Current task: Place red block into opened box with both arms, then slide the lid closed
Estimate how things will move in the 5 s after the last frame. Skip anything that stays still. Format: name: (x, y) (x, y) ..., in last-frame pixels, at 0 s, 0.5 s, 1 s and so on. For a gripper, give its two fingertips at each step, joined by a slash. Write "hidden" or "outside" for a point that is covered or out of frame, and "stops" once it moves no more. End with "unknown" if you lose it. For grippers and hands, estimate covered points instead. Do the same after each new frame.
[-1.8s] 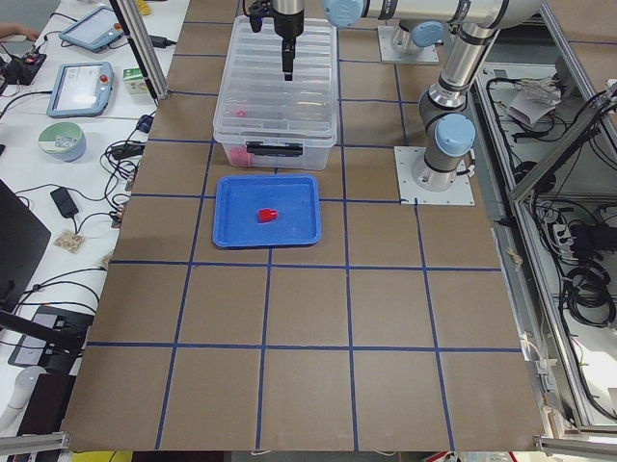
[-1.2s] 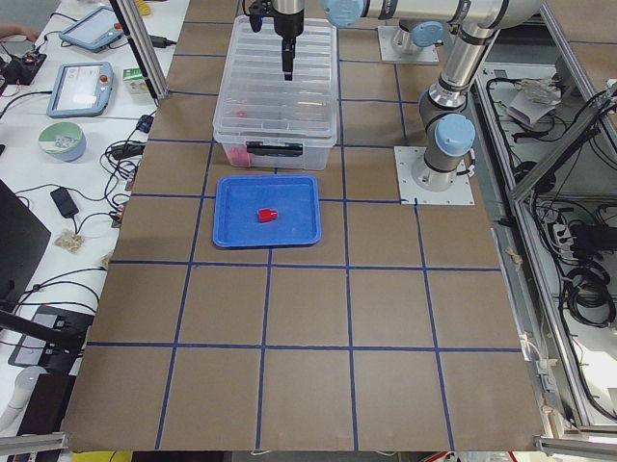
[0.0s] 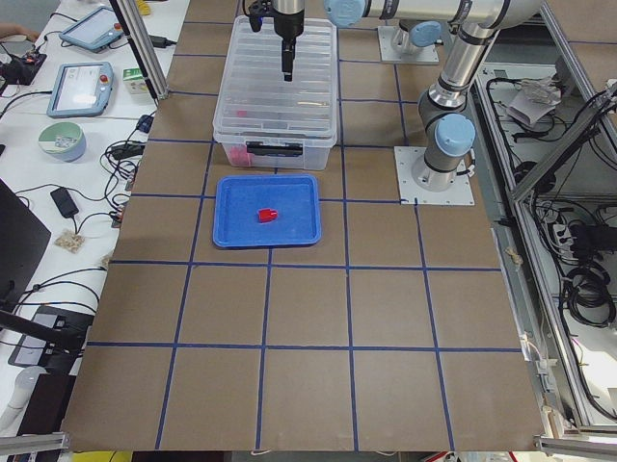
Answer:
red block: (267, 215) (267, 215) (267, 215) (267, 215) (267, 215) (267, 215) (267, 215) (267, 215) (262, 178) (265, 143) (280, 124)
clear ribbed box lid: (281, 75) (281, 70) (282, 56) (283, 41) (283, 36) stops
robot's left gripper: (288, 81)/(291, 62) (282, 102)/(284, 81) (274, 146)/(274, 122) (262, 182)/(262, 158) (261, 212)/(260, 188) (265, 221)/(263, 198) (268, 226)/(266, 205) (267, 221)/(266, 211) (259, 195)/(259, 186) (262, 129)/(263, 121) (278, 121)/(278, 114)
robot's right gripper: (286, 20)/(288, 6) (285, 28)/(287, 13) (285, 21)/(287, 5) (286, 8)/outside (287, 2)/outside outside outside outside outside outside outside

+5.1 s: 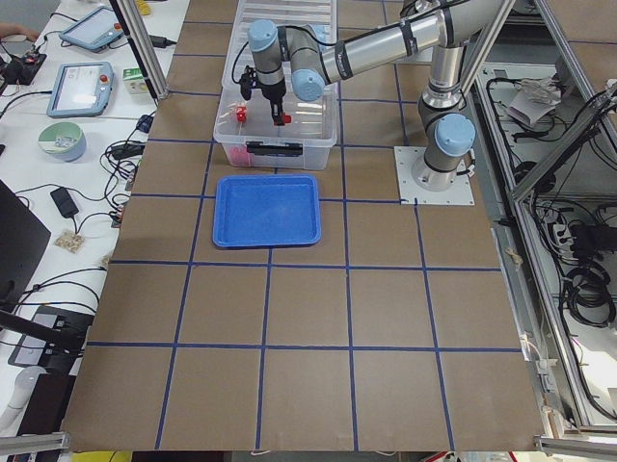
red block: (283, 119) (290, 130) (295, 137) hidden hidden hidden hidden hidden hidden hidden hidden
clear ribbed box lid: (283, 36) (283, 36) (283, 36) (283, 36) (283, 36) (283, 36) (283, 36) (283, 36) (283, 36) (283, 40) (282, 56)
robot's left gripper: (281, 125)/(281, 118) (291, 138)/(291, 131) (294, 146)/(294, 138) (291, 149)/(290, 136) (281, 129)/(280, 109) (284, 95)/(283, 75) (287, 83)/(287, 64) stops
robot's right gripper: outside outside outside outside outside outside outside outside outside outside (298, 9)/outside

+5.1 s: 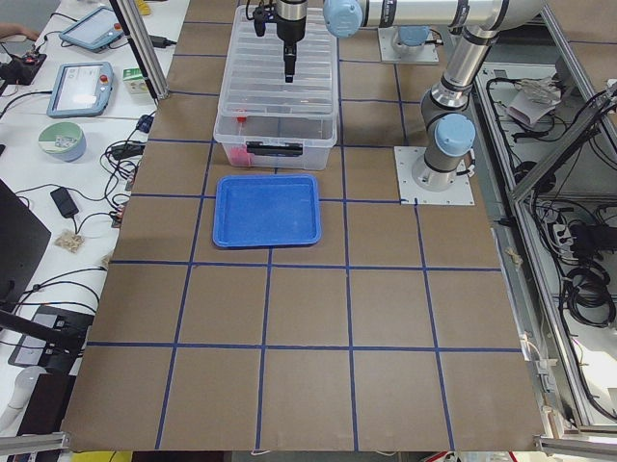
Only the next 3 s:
clear ribbed box lid: (281, 61) (281, 65) (281, 70) (281, 75) stops
robot's right gripper: (297, 12)/(298, 0) (297, 19)/(298, 7) (295, 19)/(296, 7) outside outside stops

